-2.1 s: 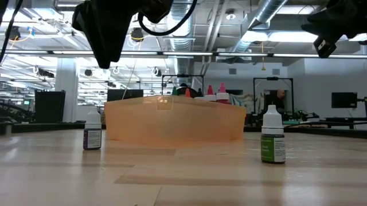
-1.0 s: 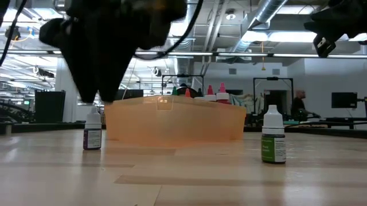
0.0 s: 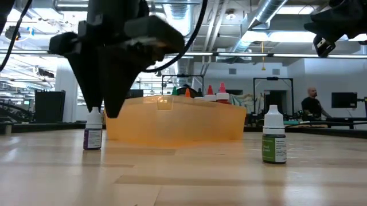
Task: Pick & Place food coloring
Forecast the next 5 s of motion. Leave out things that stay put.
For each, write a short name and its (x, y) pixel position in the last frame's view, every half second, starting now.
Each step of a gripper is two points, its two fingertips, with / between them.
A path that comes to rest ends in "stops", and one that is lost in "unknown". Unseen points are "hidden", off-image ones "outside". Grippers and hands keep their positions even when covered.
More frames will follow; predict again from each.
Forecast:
purple food coloring bottle: (93, 129) (92, 129) (91, 129) (91, 129) (92, 129) (95, 129) (101, 118) (142, 78) (165, 71) (161, 98) hidden
robot's left gripper: (91, 113)/(106, 117) (89, 120)/(105, 124) (90, 121)/(105, 124) (89, 121)/(103, 124) (91, 121)/(98, 123) (96, 121)/(101, 122) (99, 112)/(103, 113) (143, 49)/(148, 48) (162, 64)/(165, 64) (149, 104)/(152, 105) (133, 118)/(135, 120)

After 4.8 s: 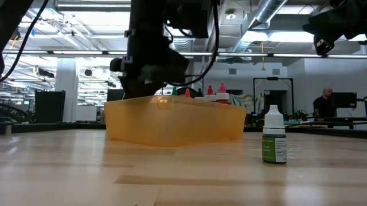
robot's left gripper: (137, 116)/(139, 118) (135, 117)/(137, 119) (134, 114)/(138, 118) (146, 70)/(149, 73) (139, 67)/(144, 65) (119, 60)/(120, 51) (91, 58)/(89, 50) (80, 54)/(77, 47) (84, 59)/(79, 52) (73, 46)/(65, 37) (70, 59)/(62, 50)
robot's right gripper: (307, 24)/(304, 27) (307, 24)/(304, 27) (307, 24)/(304, 27) (307, 20)/(303, 24) (318, 9)/(314, 14) (305, 4)/(300, 10) outside outside outside (240, 38)/(237, 44) (238, 44)/(237, 50)

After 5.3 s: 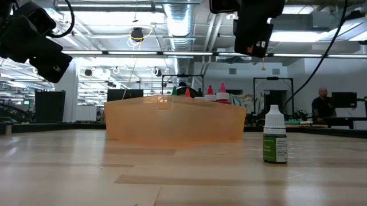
green food coloring bottle: (274, 135) (274, 135) (274, 135) (274, 135) (274, 135) (275, 135) (275, 134) (273, 133) (259, 106) (194, 53) (192, 84)
robot's left gripper: (70, 59)/(62, 51) (70, 60)/(61, 51) (66, 59)/(56, 50) (65, 59)/(55, 50) (64, 58)/(54, 49) (64, 58)/(53, 49) (64, 58)/(53, 50) (64, 58)/(53, 50) (64, 58)/(53, 50) (61, 53)/(48, 44) (61, 53)/(49, 45)
robot's right gripper: (241, 41)/(240, 50) (271, 19)/(260, 43) (287, 65)/(272, 79) (281, 97)/(263, 109) (279, 122)/(261, 130) (274, 124)/(261, 133) (278, 130)/(267, 136) (274, 132)/(270, 134) (262, 106)/(259, 109) (197, 52)/(196, 54) (188, 78)/(189, 79)

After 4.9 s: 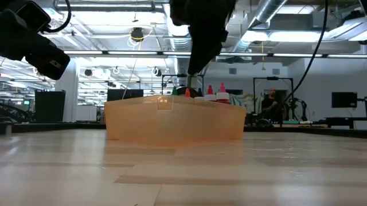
green food coloring bottle: (192, 79) (192, 102) hidden hidden hidden hidden hidden hidden hidden hidden hidden
robot's left gripper: (61, 53)/(49, 44) (61, 54)/(49, 45) (63, 57)/(51, 49) (63, 59)/(51, 51) (63, 59)/(51, 51) (63, 59)/(51, 51) (60, 55)/(48, 46) (61, 52)/(49, 43) (62, 52)/(50, 42) (73, 33)/(63, 23) (78, 29)/(69, 19)
robot's right gripper: (193, 75)/(193, 76) (193, 95)/(194, 95) (191, 127)/(192, 126) (190, 129)/(190, 128) (193, 131)/(194, 129) (191, 100)/(192, 100) (193, 41)/(194, 44) (218, 42)/(218, 47) (251, 39)/(250, 45) (270, 30)/(270, 37) (278, 25)/(276, 32)

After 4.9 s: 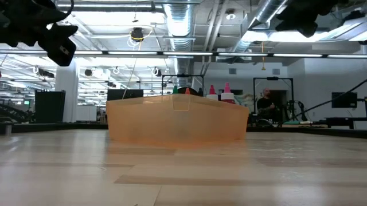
robot's left gripper: (76, 27)/(66, 17) (83, 43)/(75, 34) (76, 29)/(66, 20) (68, 16)/(55, 5) (67, 21)/(53, 11) (73, 32)/(61, 24) (80, 38)/(70, 31) stops
robot's right gripper: (278, 21)/(276, 28) (290, 34)/(288, 43) (312, 19)/(307, 28) (303, 49)/(299, 57) (305, 58)/(300, 64) (299, 66)/(296, 72) stops

